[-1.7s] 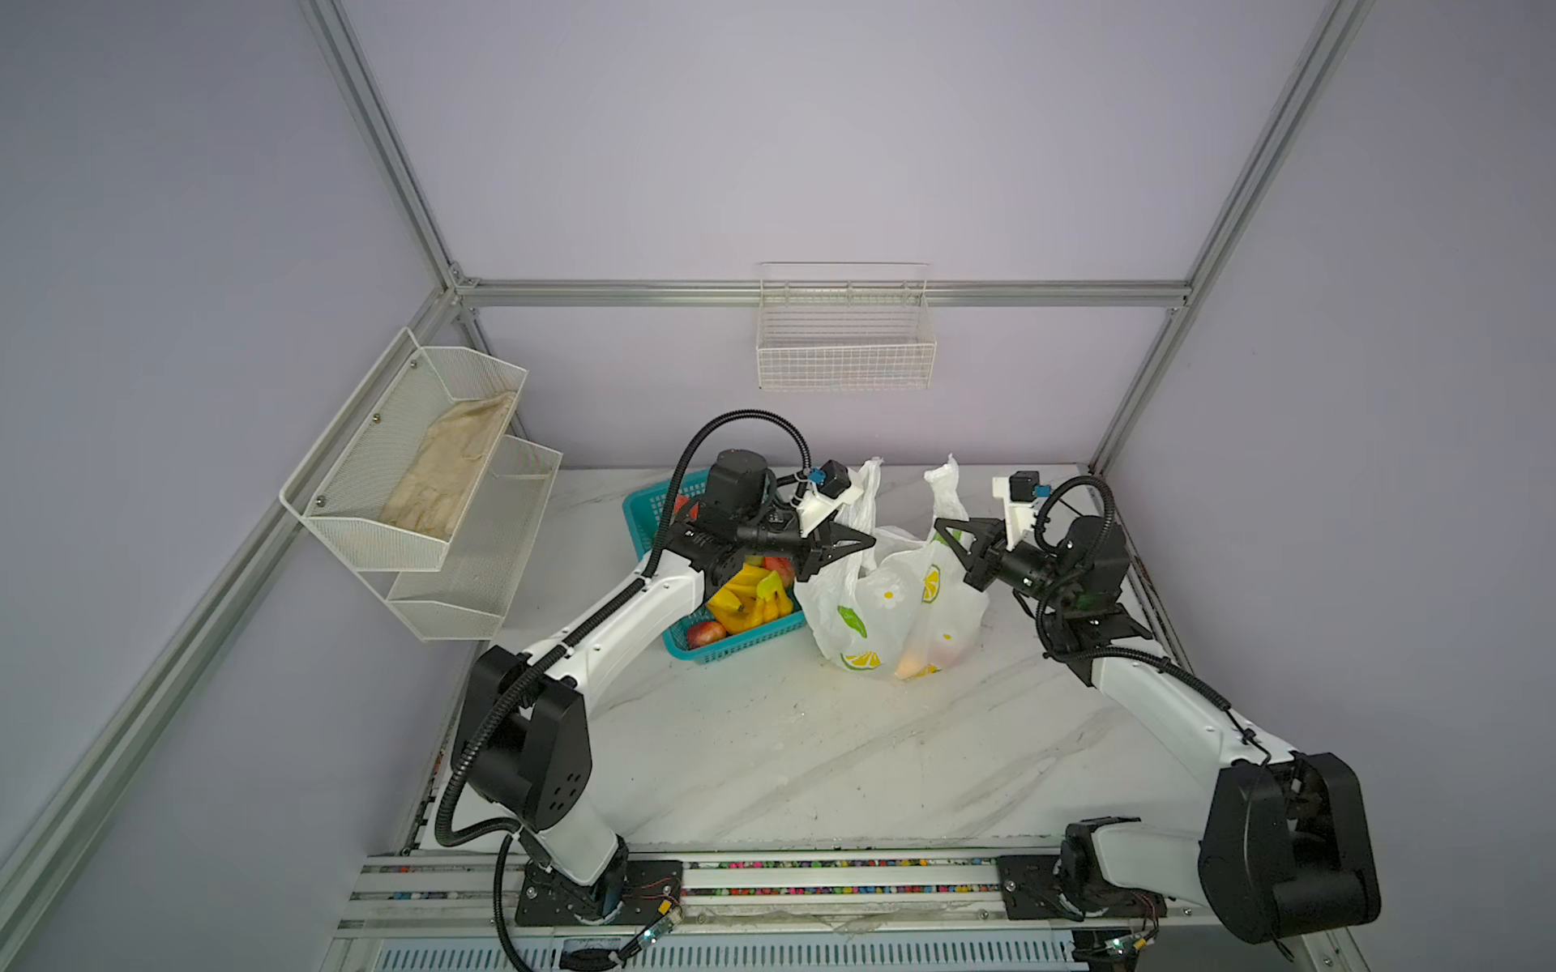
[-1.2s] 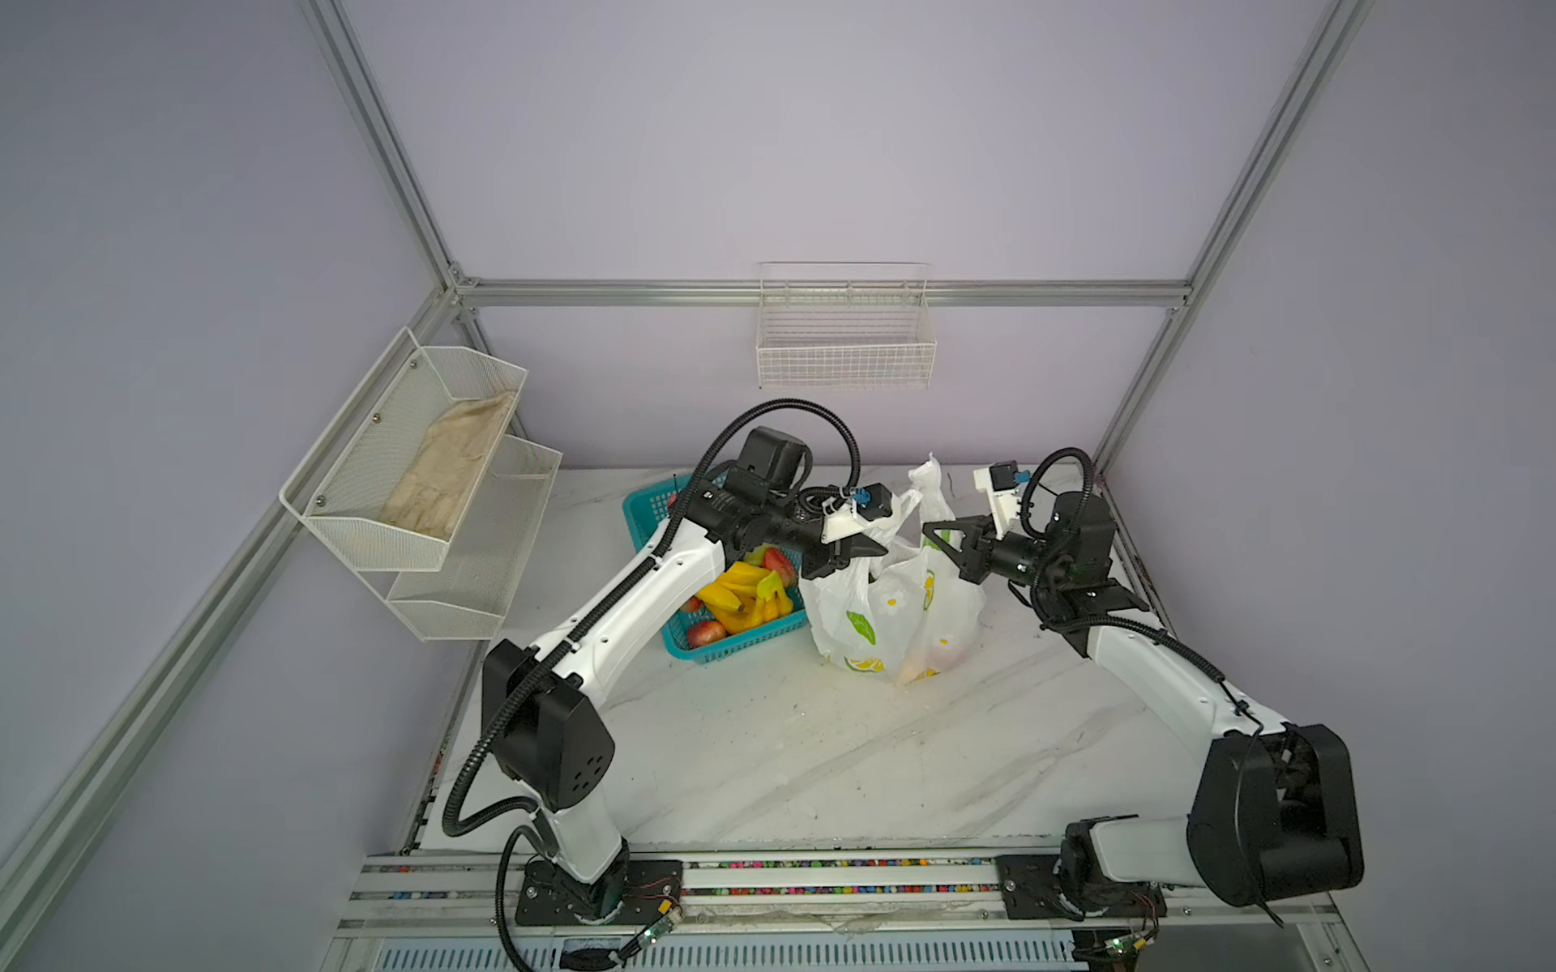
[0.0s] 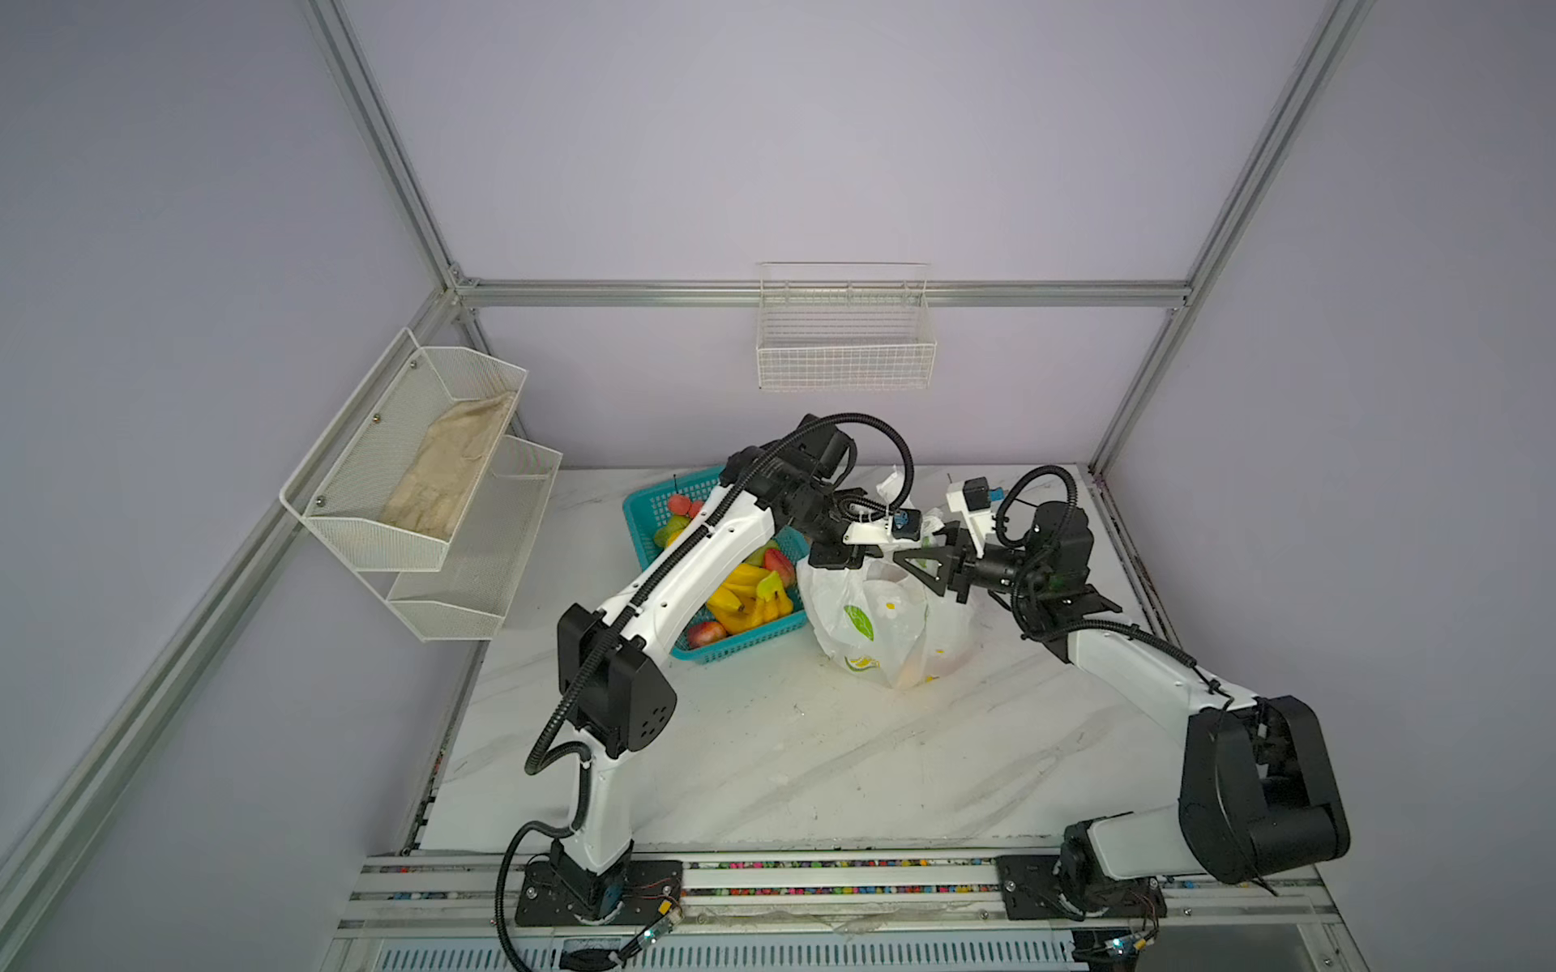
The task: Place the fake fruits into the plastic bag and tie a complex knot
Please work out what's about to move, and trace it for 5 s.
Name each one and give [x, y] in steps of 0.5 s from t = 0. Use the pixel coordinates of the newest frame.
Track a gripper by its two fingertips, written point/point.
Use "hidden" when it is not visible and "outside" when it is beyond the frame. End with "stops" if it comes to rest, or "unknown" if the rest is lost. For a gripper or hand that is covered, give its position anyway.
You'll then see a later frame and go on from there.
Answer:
robot's left gripper: [883, 553]/[883, 555] [884, 554]/[883, 555] [885, 545]/[881, 563] [882, 539]/[881, 560] [880, 551]/[880, 552] [878, 556]/[877, 557] [876, 563]/[876, 564] [883, 560]/[883, 562] [882, 533]/[883, 565] [902, 501]/[907, 537] [902, 512]/[902, 513]

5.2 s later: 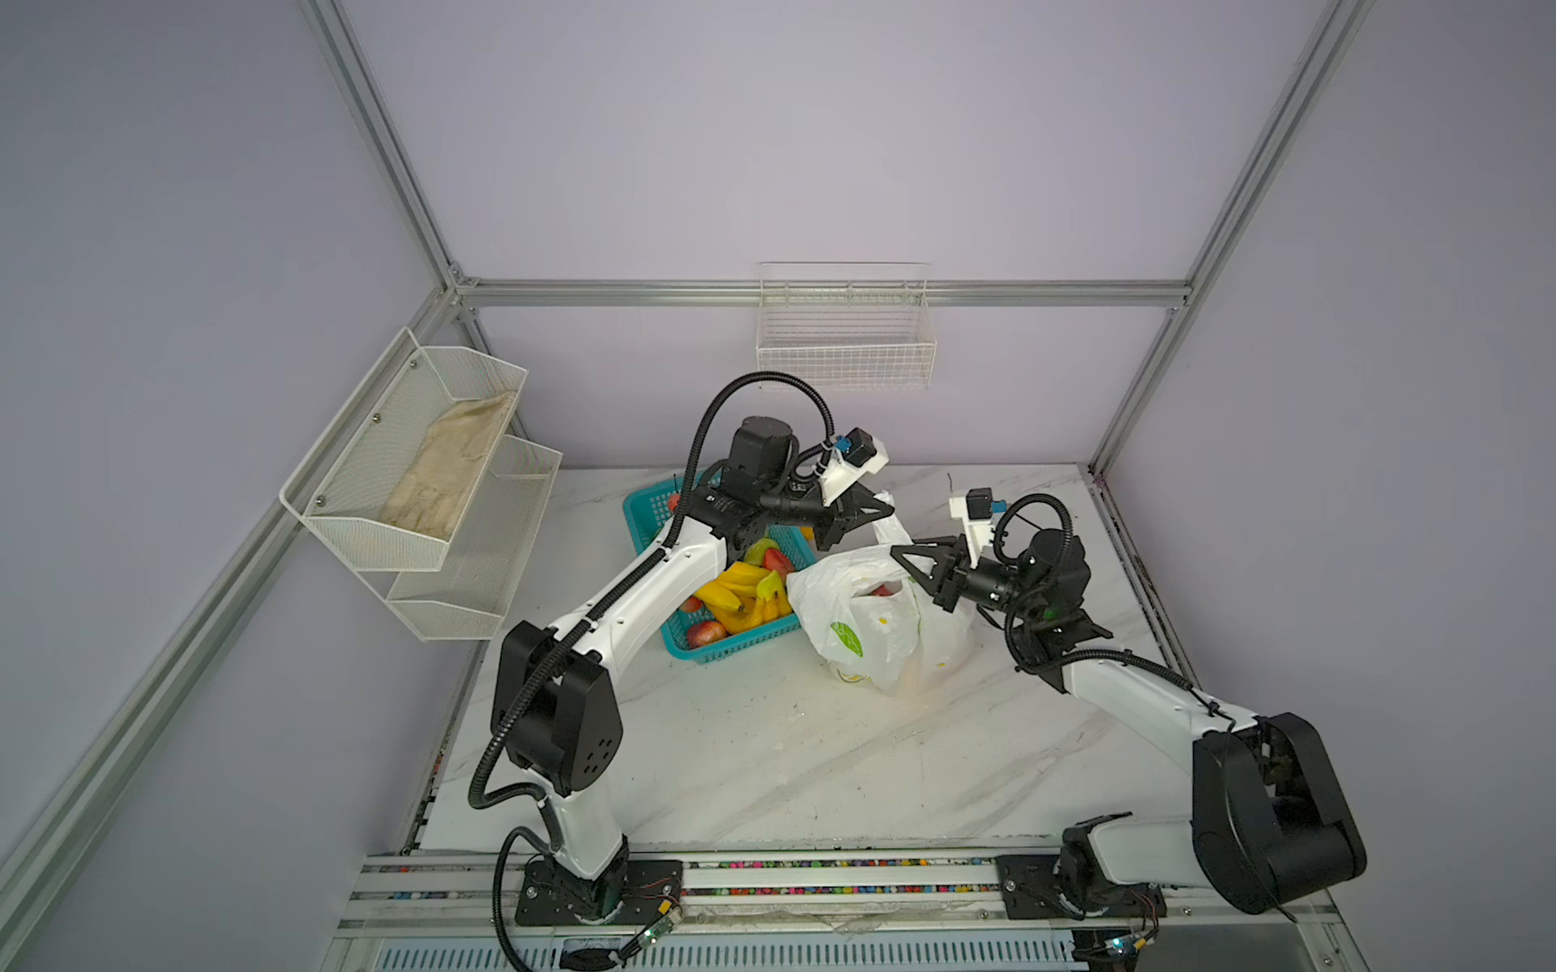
robot's left gripper: [893, 508]/[893, 510] [883, 520]/[883, 521] [876, 542]/[877, 543] [897, 550]/[898, 554] [901, 568]/[907, 596] [891, 561]/[899, 601] [850, 527]/[864, 567] [852, 498]/[866, 529] [874, 530]/[883, 560] [891, 537]/[897, 563] [889, 553]/[889, 554]

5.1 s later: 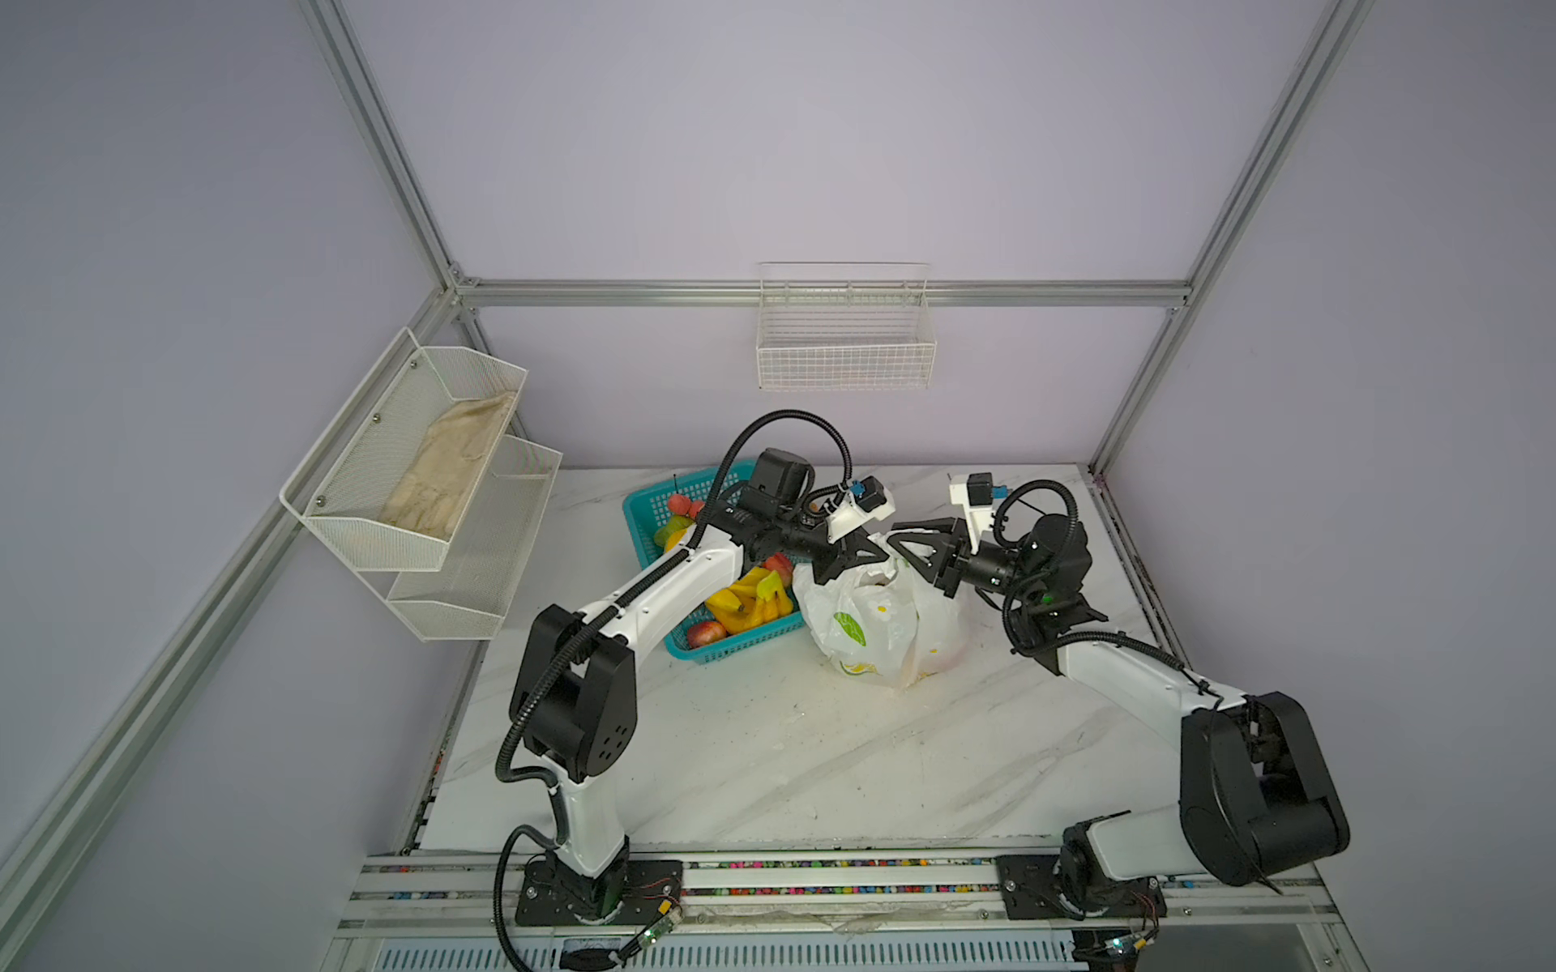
robot's left gripper: [887, 554]/[887, 556] [877, 559]/[877, 561] [878, 551]/[878, 552] [879, 551]/[879, 553] [879, 551]/[879, 553] [858, 530]/[862, 554] [852, 551]/[852, 552] [858, 551]/[859, 552] [875, 546]/[876, 552] [901, 563]/[903, 576] [885, 562]/[895, 590]
robot's right gripper: [888, 537]/[893, 529] [888, 556]/[908, 521] [879, 575]/[900, 537] [868, 572]/[883, 544] [869, 558]/[871, 555] [873, 552]/[874, 551] [878, 545]/[879, 544] [882, 533]/[883, 532] [879, 528]/[880, 527] [885, 534]/[886, 533] [896, 535]/[897, 534]

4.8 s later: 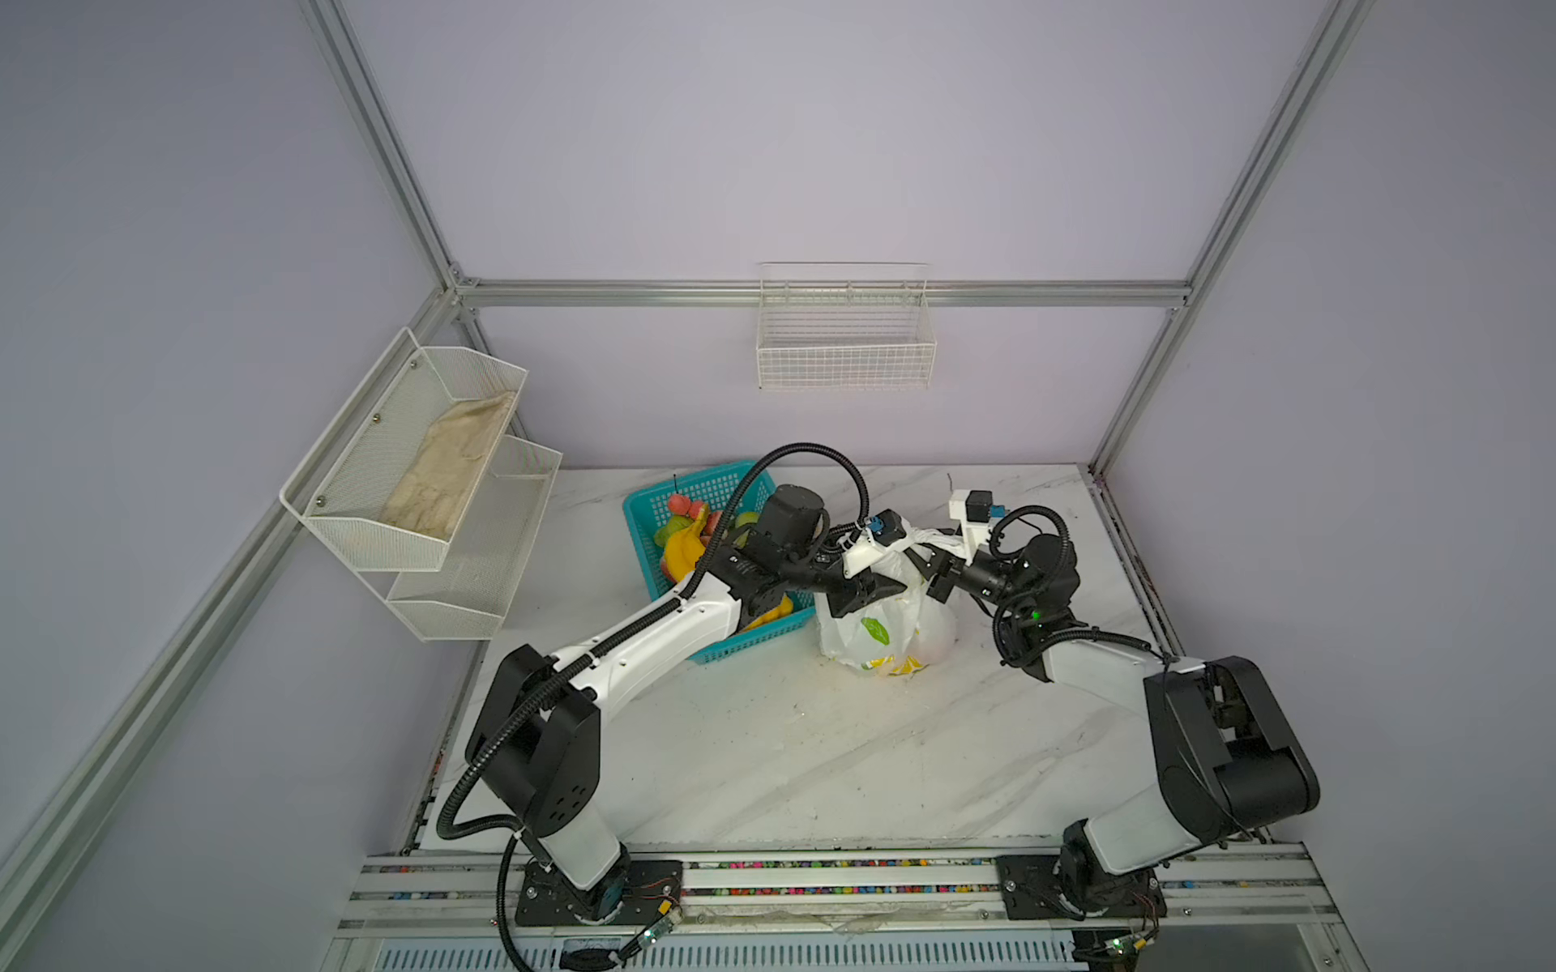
robot's left gripper: [898, 564]/[905, 588] [877, 566]/[884, 583] [916, 575]/[918, 580] [909, 579]/[920, 608] [876, 553]/[892, 592] [835, 532]/[853, 567] [857, 542]/[866, 559] [889, 548]/[889, 549] [897, 563]/[898, 564] [868, 547]/[882, 565] [888, 588]/[893, 599]
robot's right gripper: [894, 534]/[895, 533] [896, 533]/[897, 532] [885, 536]/[886, 535] [889, 544]/[889, 543] [889, 548]/[889, 547] [889, 548]/[889, 547] [891, 547]/[891, 546] [896, 533]/[896, 532] [905, 557]/[906, 556] [906, 576]/[906, 575] [905, 575]/[906, 574]

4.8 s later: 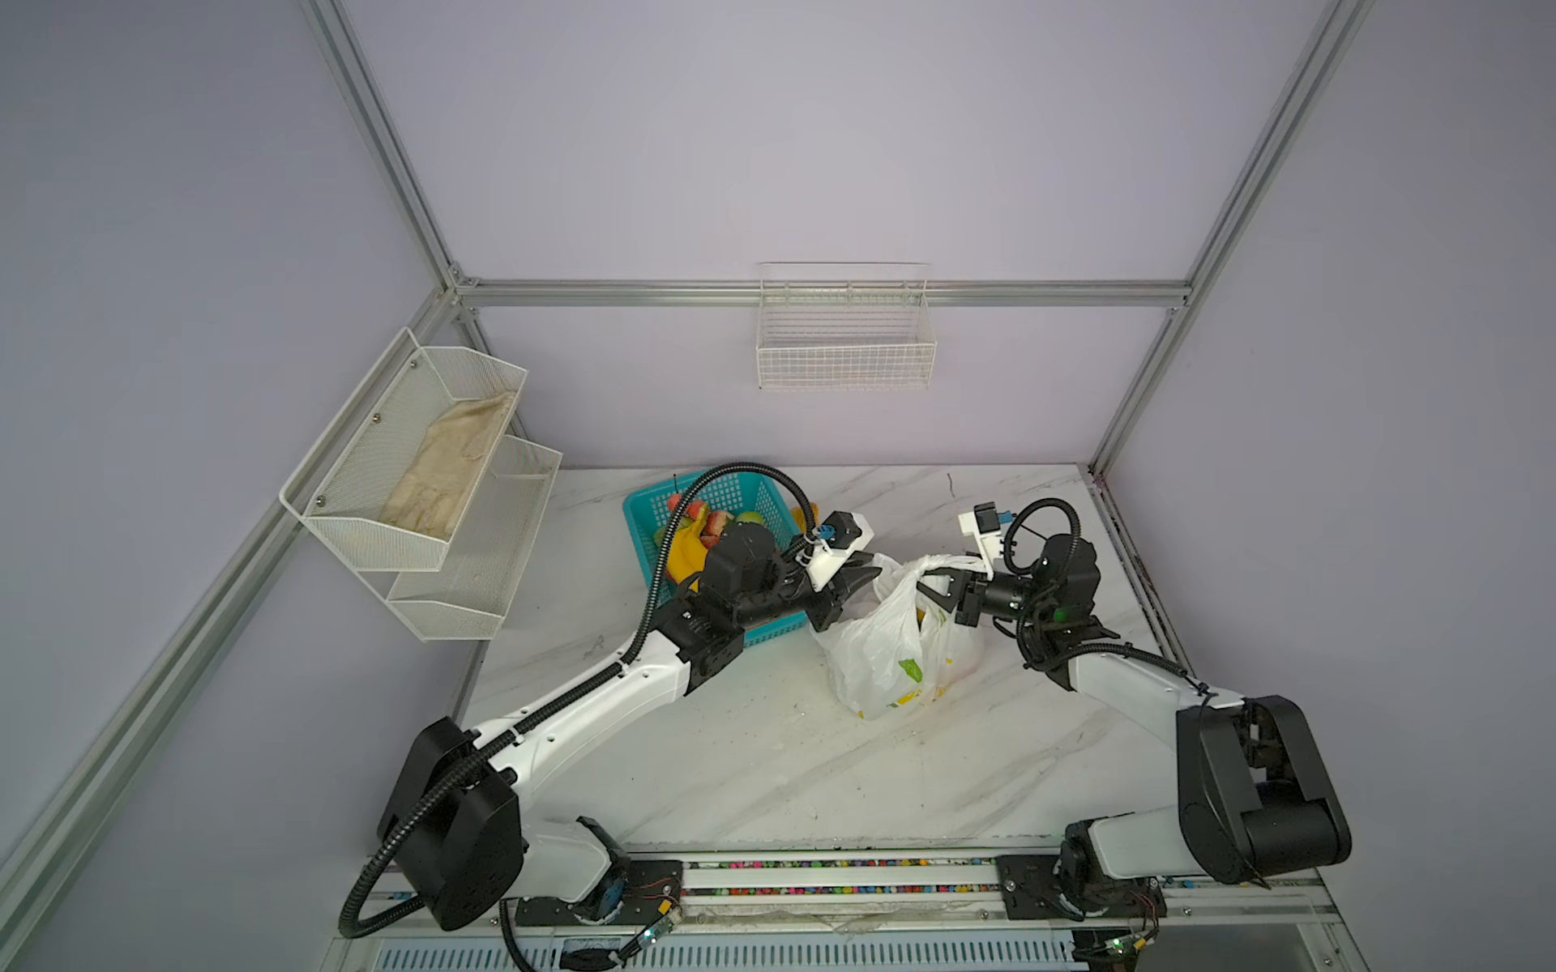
robot's left gripper: [874, 559]/[880, 571] [907, 623]/[911, 633] [918, 616]/[923, 629] [899, 587]/[910, 613] [871, 542]/[900, 579] [897, 544]/[924, 576] [915, 553]/[926, 567] [903, 565]/[904, 567] stops

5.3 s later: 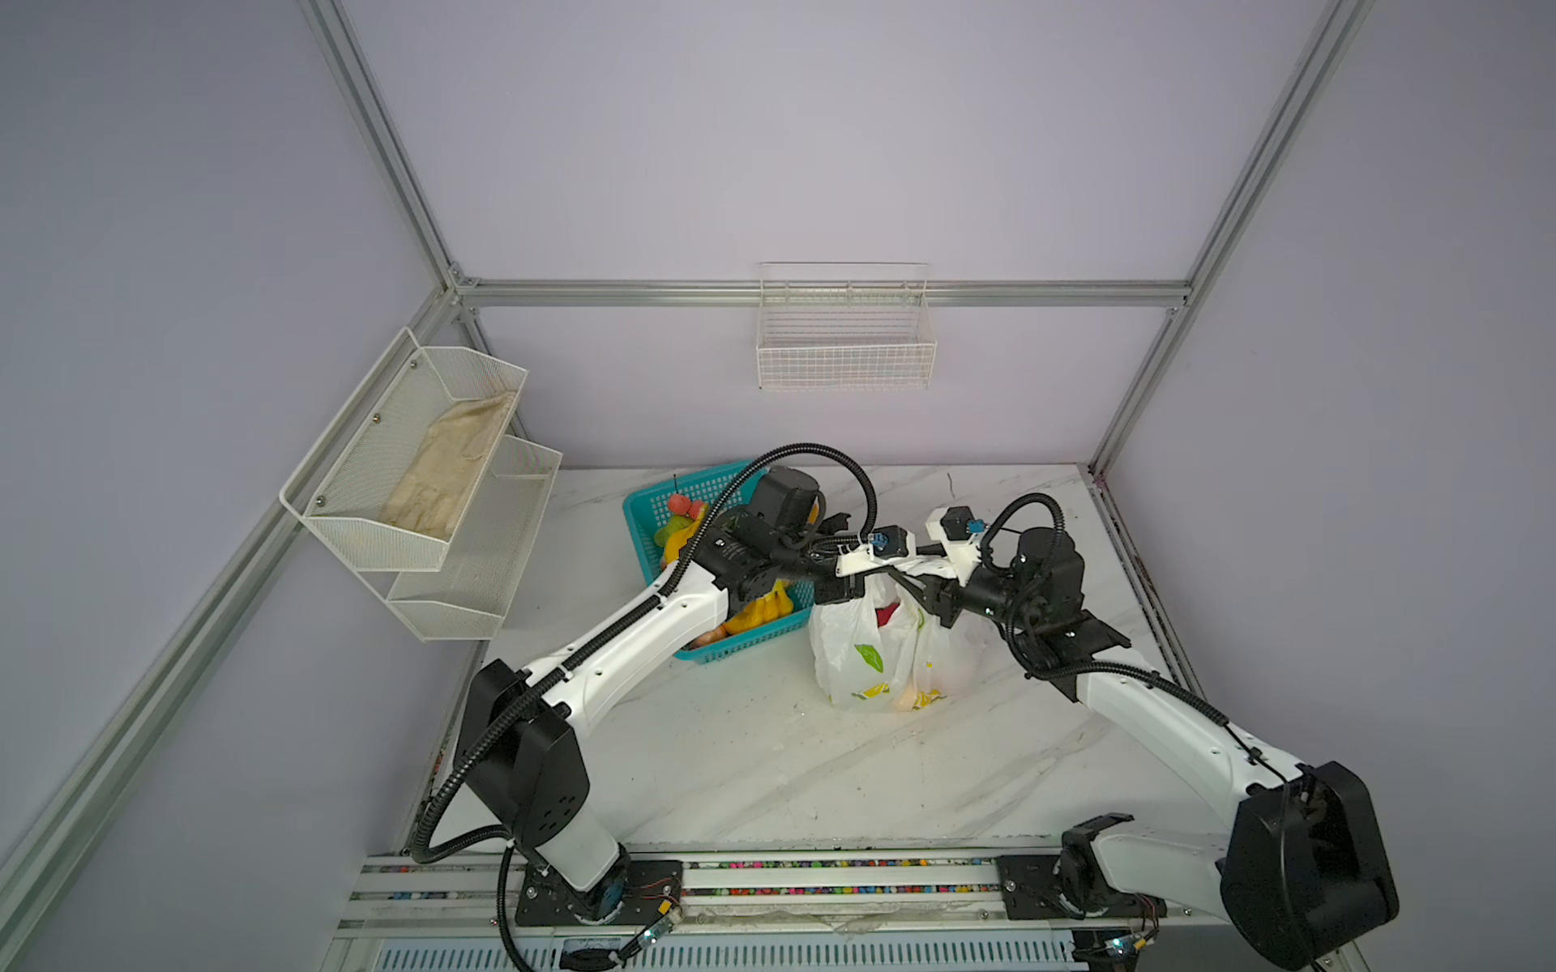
robot's left gripper: [895, 566]/[896, 568] [898, 562]/[898, 564] [859, 542]/[874, 579] [851, 577]/[861, 592] [892, 604]/[893, 605] [888, 599]/[901, 622] [841, 557]/[857, 581] [851, 593]/[860, 607] [870, 587]/[880, 605] [896, 576]/[909, 600] [881, 582]/[894, 608]
robot's right gripper: [889, 570]/[900, 554] [887, 565]/[887, 563] [887, 568]/[888, 567] [886, 566]/[886, 565] [881, 562]/[881, 562] [877, 573]/[878, 572] [877, 581]/[877, 580] [878, 585]/[878, 584] [880, 577]/[880, 576] [896, 577]/[896, 576] [895, 596]/[895, 595]

